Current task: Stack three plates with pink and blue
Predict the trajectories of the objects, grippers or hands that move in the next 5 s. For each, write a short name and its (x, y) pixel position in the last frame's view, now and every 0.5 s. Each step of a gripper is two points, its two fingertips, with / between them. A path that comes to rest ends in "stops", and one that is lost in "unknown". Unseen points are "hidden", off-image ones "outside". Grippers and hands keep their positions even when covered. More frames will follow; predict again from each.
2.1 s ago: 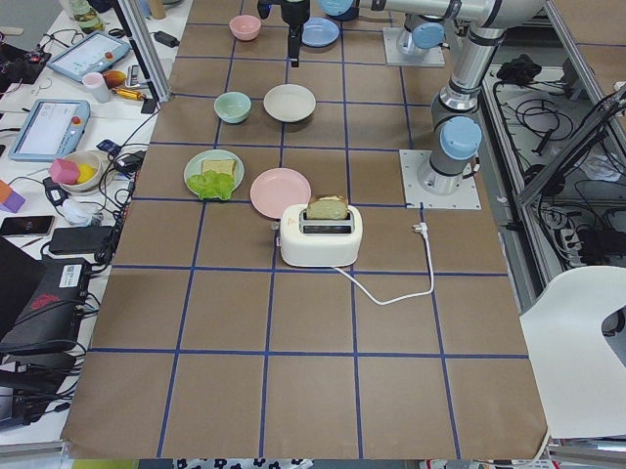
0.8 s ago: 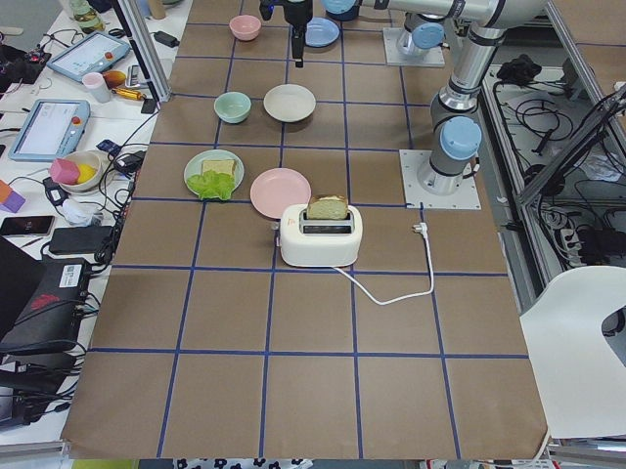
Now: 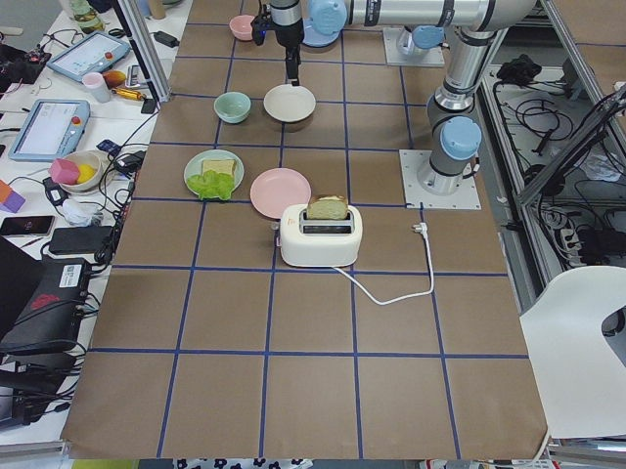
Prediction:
pink plate: (281, 193) (281, 193) (281, 193) (280, 191) (279, 185) (278, 180) (272, 143) (277, 118) (283, 99) (286, 100) (289, 100)
left gripper: (294, 86)/(294, 82) (290, 126)/(290, 121) (286, 157)/(286, 151) (285, 162)/(285, 156) (284, 160)/(284, 156) (284, 159)/(284, 155) (278, 124)/(278, 120) (284, 99)/(284, 96) (289, 81)/(289, 78) (283, 81)/(283, 77) (277, 81)/(277, 76)

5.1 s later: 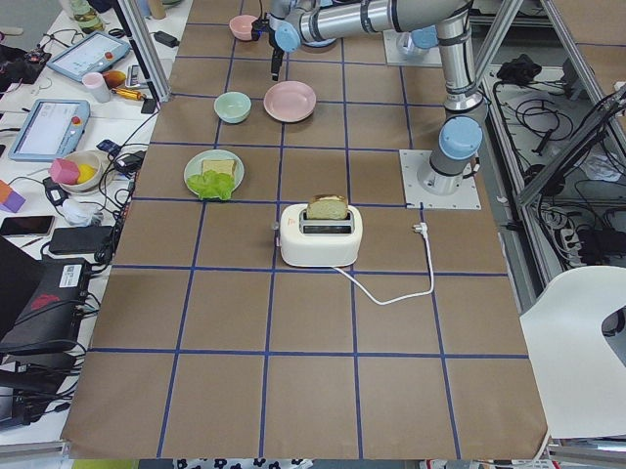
blue plate: (317, 31) (317, 31) (317, 31) (317, 31) (317, 31) (317, 32) (317, 33) (317, 33) (313, 25) (306, 21) (293, 26)
left gripper: (275, 81)/(275, 76) (262, 78)/(262, 74) (269, 75)/(269, 71) (279, 72)/(279, 68) (290, 69)/(290, 65) stops
right gripper: outside outside outside outside (316, 19)/(316, 14) (316, 20)/(316, 15) (317, 21)/(317, 18) (317, 22)/(317, 19) (313, 13)/(313, 10) (307, 8)/(307, 5) (295, 12)/(295, 9)

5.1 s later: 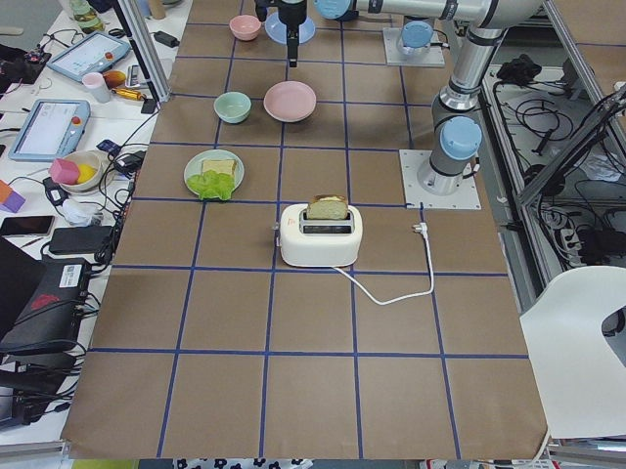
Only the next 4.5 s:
blue plate: (290, 27) (284, 61) (281, 85) (284, 91) (288, 97) stops
right gripper: (291, 13)/(291, 10) (289, 44)/(289, 41) (286, 62)/(286, 58) (282, 51)/(282, 47) (279, 41)/(279, 36) outside outside outside outside outside

